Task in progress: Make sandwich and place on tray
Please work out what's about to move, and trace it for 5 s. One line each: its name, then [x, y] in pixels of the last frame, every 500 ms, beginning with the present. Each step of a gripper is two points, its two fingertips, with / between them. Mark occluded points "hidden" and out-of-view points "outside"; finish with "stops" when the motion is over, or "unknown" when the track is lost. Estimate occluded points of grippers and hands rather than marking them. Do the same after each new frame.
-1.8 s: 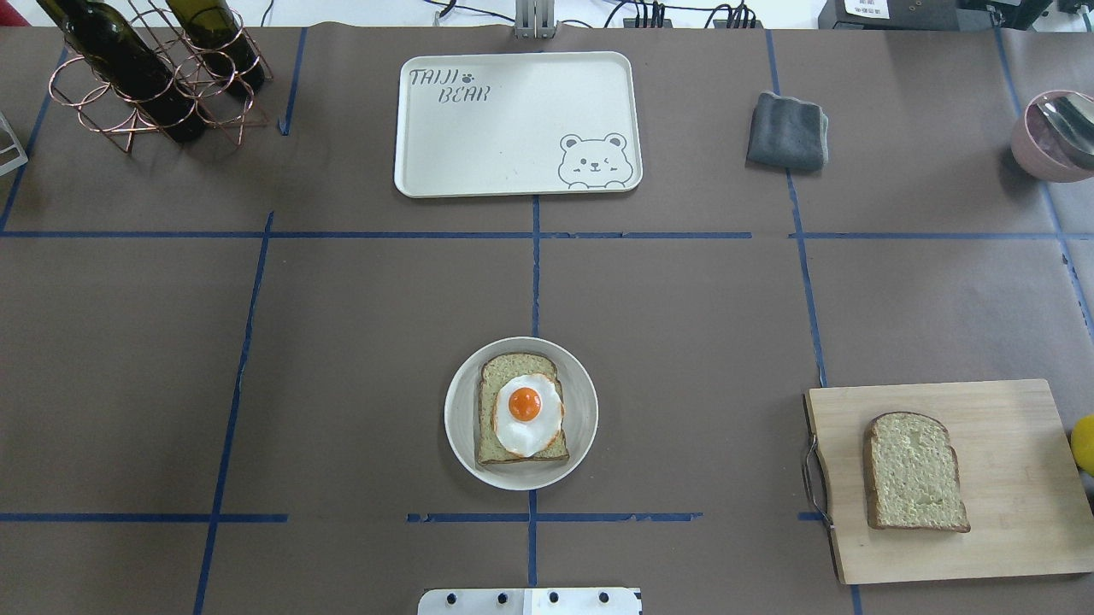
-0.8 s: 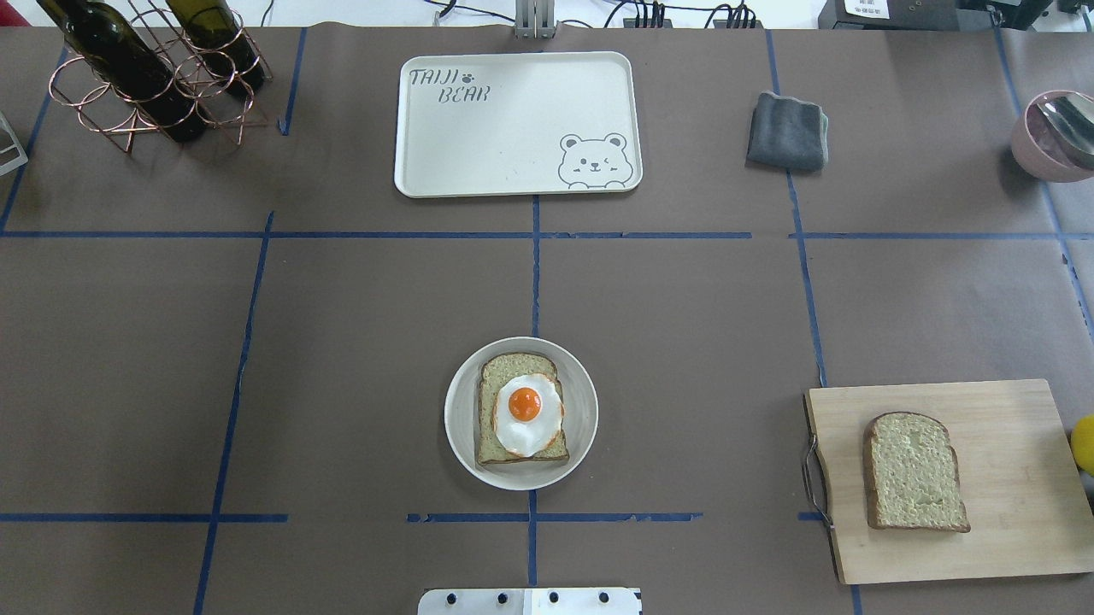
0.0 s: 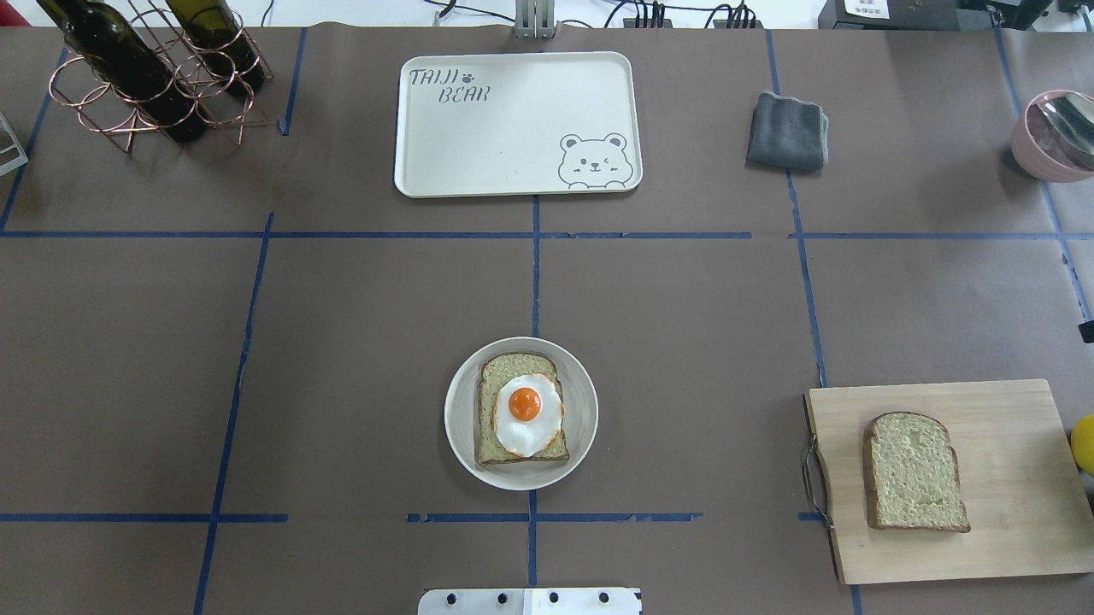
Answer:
plain bread slice: [916, 473] [916, 473] [916, 473] [916, 473] [917, 473] [921, 474] [925, 475] [924, 475] [923, 475] [920, 475] [897, 461]
robot's right gripper: [1083, 337]/outside [980, 383]/[1038, 387] [927, 438]/[981, 443] [932, 467]/[981, 470] [937, 476]/[973, 478] [938, 481]/[967, 482] [950, 482]/[959, 482] [948, 480]/[957, 480] [954, 481]/[958, 481] [956, 481]/[960, 481] [936, 465]/[939, 465]

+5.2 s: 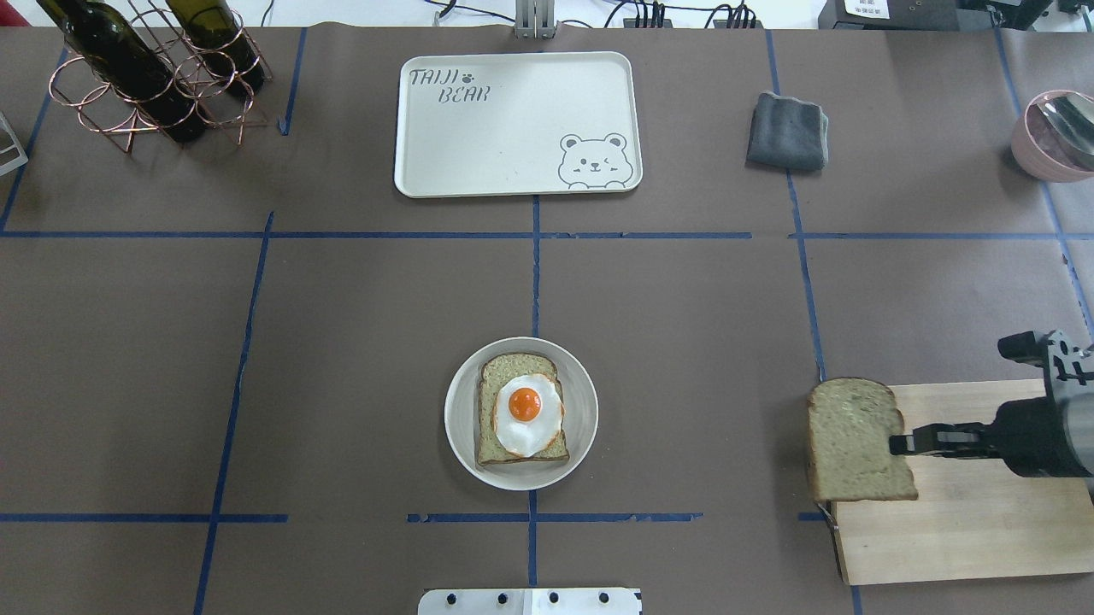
plain bread slice: [858, 441] [712, 406] [561, 412] [517, 417] [515, 408] stops
robot's left gripper: outside outside outside outside outside/[28, 256] [95, 275]/[142, 282] [254, 318]/[314, 310] [374, 372]/[433, 359] [414, 409]/[452, 402] [437, 440]/[468, 435] [443, 441]/[470, 437]
robot's right gripper: [893, 446]/[896, 446] [743, 406]/[747, 407] [592, 419]/[596, 420] [551, 424]/[555, 425] [547, 411]/[551, 412] [549, 410]/[553, 410] [547, 390]/[592, 400] [665, 344]/[722, 364] [718, 333]/[775, 354] [741, 329]/[798, 349] [744, 329]/[801, 349]

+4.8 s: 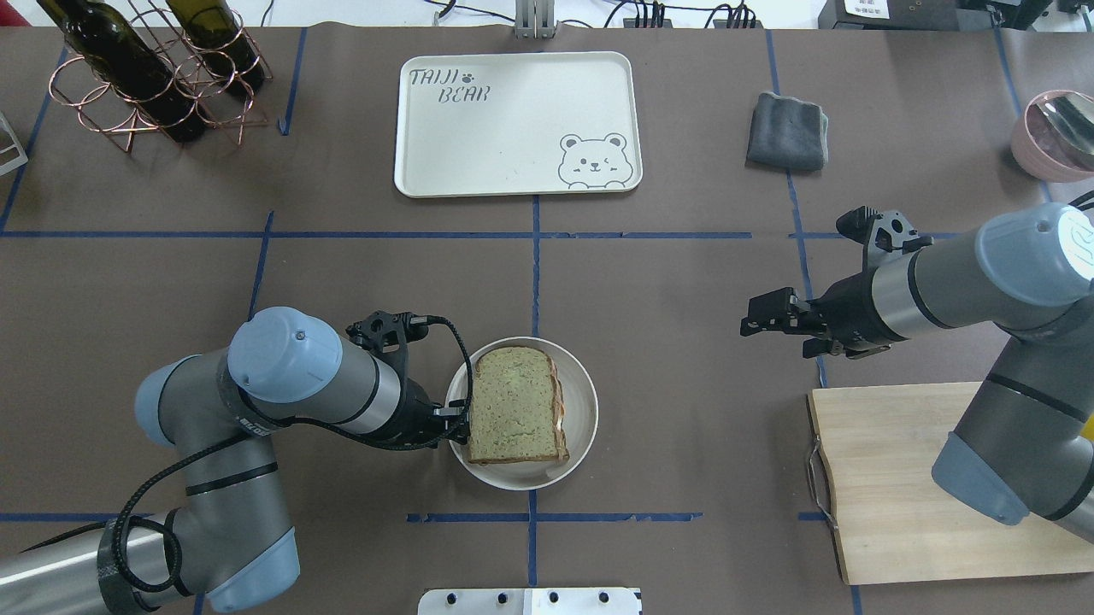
plain bread slice: [515, 407] [515, 407] [516, 414] [521, 415] [519, 367] [509, 277] [514, 177] [510, 112] [501, 102] [505, 103] [510, 105]
round white plate: [521, 413] [521, 413] [526, 419] [532, 419] [531, 373] [524, 286] [525, 185] [519, 120] [507, 109] stops
bread slice with fried egg: [521, 410] [521, 410] [525, 418] [531, 419] [530, 373] [521, 284] [523, 184] [519, 118] stops
robot's left gripper: [441, 441]/[468, 437] [445, 440]/[469, 437] [447, 437]/[464, 435] [462, 427]/[465, 427] [470, 404]/[473, 403] [453, 309]/[455, 307] [468, 198]/[470, 196] [465, 149]/[467, 147] [456, 142]/[458, 141] [461, 142]/[463, 140] [462, 150]/[475, 139]
robot's right gripper: [743, 329]/[801, 349] [744, 329]/[801, 349] [743, 329]/[800, 349] [744, 329]/[801, 349] [754, 333]/[812, 353] [769, 340]/[827, 361] stops

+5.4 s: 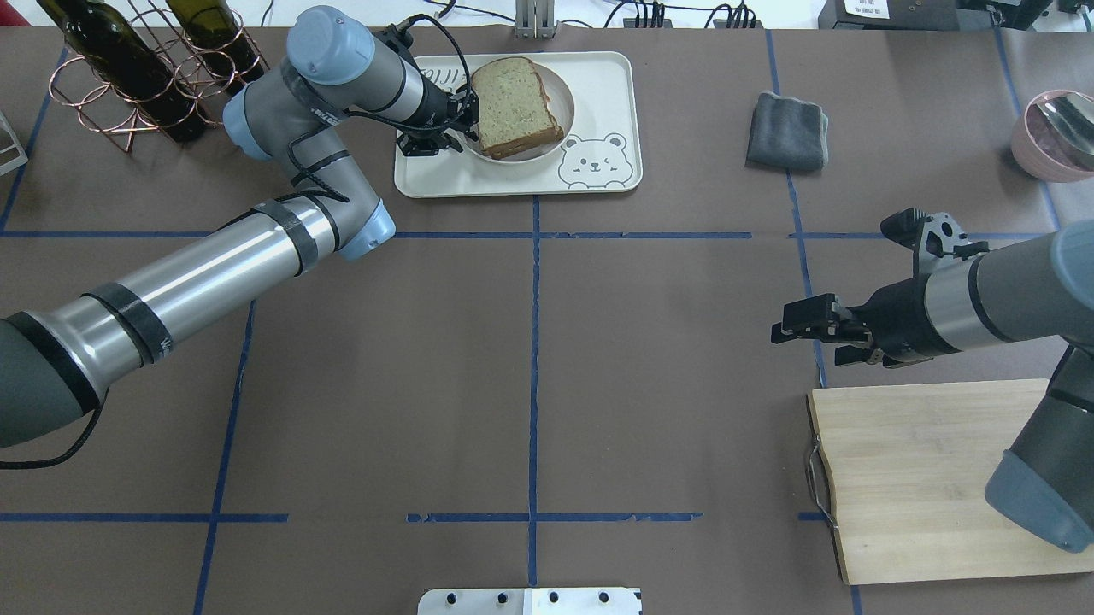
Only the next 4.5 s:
robot's left gripper: [462, 148]/[476, 137] [408, 158]/[424, 151] [267, 176]/[293, 173] [61, 177]/[124, 190] outside outside outside outside outside outside
robot's right gripper: [774, 336]/[833, 357] [878, 286]/[935, 311] [1017, 286]/[1076, 298] outside outside stops

